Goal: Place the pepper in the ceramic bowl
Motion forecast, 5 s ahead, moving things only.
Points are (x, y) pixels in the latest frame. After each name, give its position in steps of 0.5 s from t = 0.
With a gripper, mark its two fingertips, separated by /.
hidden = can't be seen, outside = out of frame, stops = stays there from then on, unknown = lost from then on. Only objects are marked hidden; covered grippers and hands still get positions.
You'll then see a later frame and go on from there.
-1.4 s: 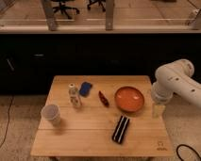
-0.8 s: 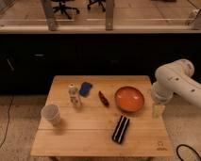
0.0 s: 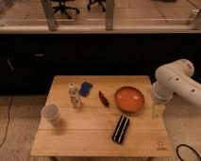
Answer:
robot's right gripper: (155, 115)/(149, 92) (155, 115)/(149, 92) (155, 115)/(149, 92) (155, 115)/(149, 92) (155, 115)/(149, 92) (151, 113)/(145, 91) (141, 110)/(134, 88) (133, 107)/(125, 86) (126, 104)/(117, 84) (121, 102)/(111, 82) (118, 99)/(108, 81)

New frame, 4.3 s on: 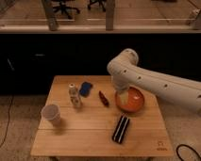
robot's right gripper: (123, 102)/(113, 83) (119, 100)/(108, 82) (117, 98)/(106, 81) (116, 97)/(105, 80) (115, 96)/(103, 80) (115, 96)/(102, 81) (114, 96)/(101, 82) (113, 96)/(100, 83) (113, 97)/(99, 84) (113, 98)/(98, 86) (113, 99)/(97, 88)

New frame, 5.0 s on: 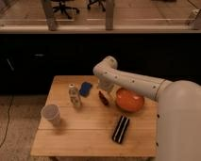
robot's right gripper: (113, 99)/(97, 88) (113, 100)/(98, 90) (114, 100)/(98, 91) (114, 99)/(98, 91) (115, 99)/(98, 92) (115, 99)/(98, 93) stops

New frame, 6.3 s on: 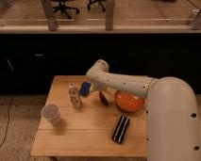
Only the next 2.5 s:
robot's right gripper: (109, 93)/(90, 92) (110, 92)/(91, 90) (110, 92)/(92, 91) (110, 94)/(92, 93) (110, 95)/(93, 94) (104, 97)/(98, 96)

